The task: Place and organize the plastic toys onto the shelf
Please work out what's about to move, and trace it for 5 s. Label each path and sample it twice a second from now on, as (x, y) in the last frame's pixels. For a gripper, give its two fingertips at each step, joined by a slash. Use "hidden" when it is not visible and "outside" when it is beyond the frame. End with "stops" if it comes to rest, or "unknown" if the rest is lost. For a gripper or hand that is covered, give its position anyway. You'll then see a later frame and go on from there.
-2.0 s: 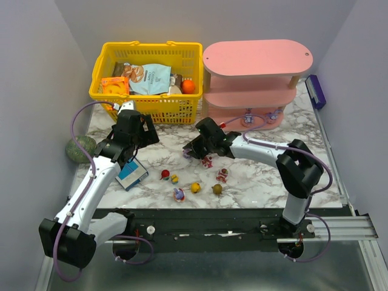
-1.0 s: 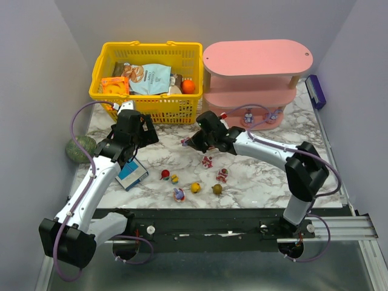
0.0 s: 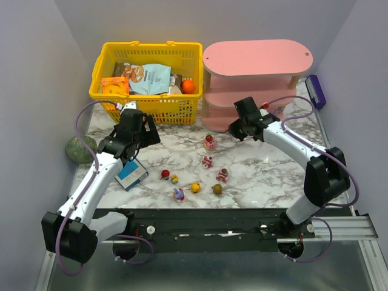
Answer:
robot's right gripper: (230, 131)/(230, 131) (230, 131)/(230, 131) (229, 129)/(229, 129) (230, 125)/(230, 125) (230, 123)/(231, 124) (229, 122)/(232, 127) (229, 122)/(232, 128) (229, 121)/(232, 128) (227, 113)/(232, 123) (234, 122)/(237, 130) (234, 138)/(234, 138)

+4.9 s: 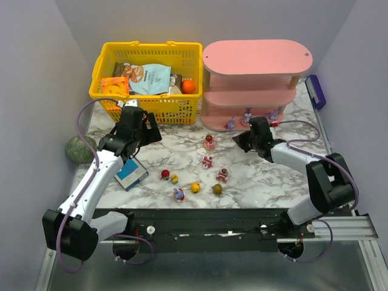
robot's left gripper: (138, 139)/(158, 134) (140, 139)/(160, 134) (140, 140)/(160, 135) (140, 140)/(160, 135) (140, 140)/(160, 135) (141, 140)/(160, 135) (151, 174)/(170, 172) (163, 193)/(177, 187) (171, 191)/(179, 186) (174, 191)/(179, 188) (176, 190)/(176, 190)
robot's right gripper: (234, 138)/(234, 138) (231, 129)/(231, 129) (230, 127)/(230, 127) (228, 127)/(228, 127) (225, 126)/(225, 126) (231, 127)/(231, 127) (245, 133)/(252, 143) (248, 145)/(257, 154) (248, 151)/(256, 159) (251, 153)/(259, 161) (252, 154)/(260, 162)

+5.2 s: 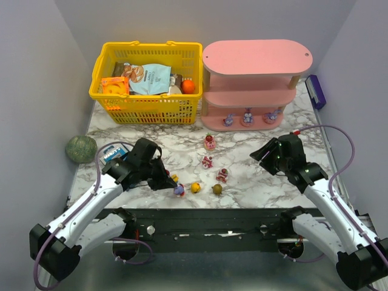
purple bunny cupcake toy: (179, 190) (188, 153) (203, 132) (209, 121) (214, 117) (217, 118) (214, 123) (213, 124) (215, 125) (212, 122) (212, 118)
robot's left gripper: (176, 185)/(176, 185) (186, 149)/(186, 149) (203, 123)/(203, 123) (207, 115)/(207, 115) (211, 112)/(211, 112) (216, 108)/(216, 108) (210, 126)/(210, 126) (211, 120)/(211, 120) (213, 120)/(213, 120) (210, 118)/(210, 118) (211, 113)/(211, 113)
robot's right gripper: (252, 154)/(260, 163) (256, 151)/(264, 159) (262, 147)/(271, 156) (272, 149)/(280, 158) (274, 150)/(283, 159) (275, 152)/(285, 161) (274, 154)/(284, 162) (275, 155)/(285, 163) (275, 157)/(285, 165) stops

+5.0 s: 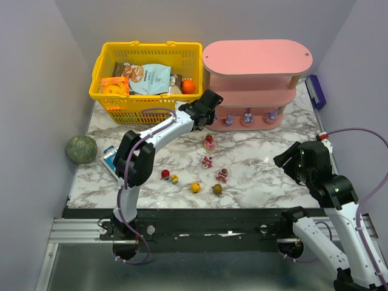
robot's left gripper: (211, 113)/(211, 113) (211, 114)/(211, 111) (211, 114)/(212, 108) (210, 118)/(211, 108) (209, 119)/(211, 107) (208, 115)/(209, 105) (208, 110)/(209, 105) (209, 108)/(209, 106) (210, 107)/(210, 107) (212, 106)/(212, 106) (214, 111)/(214, 111)

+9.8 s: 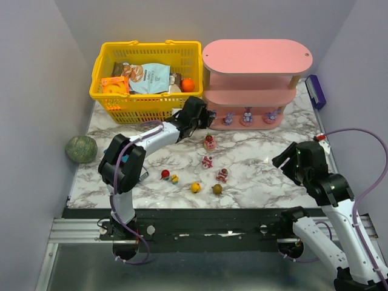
red and white bear toy: (222, 175) (222, 175) (222, 175) (222, 175) (222, 175) (222, 175) (225, 173) (233, 165) (232, 162) hidden hidden
robot's left gripper: (212, 116)/(213, 113) (210, 113)/(210, 108) (171, 136)/(181, 119) (149, 134)/(166, 126) (152, 139)/(170, 135) (151, 138)/(170, 135) (152, 139)/(170, 135) (154, 133)/(172, 129) stops
robot's right gripper: (275, 159)/(287, 169) (261, 156)/(276, 163) (242, 164)/(256, 169) (227, 172)/(240, 178) (218, 174)/(232, 181) (220, 171)/(233, 176) (226, 167)/(230, 168) (230, 157)/(235, 156) (222, 153)/(237, 152) (222, 162)/(238, 162) (227, 163)/(239, 164)

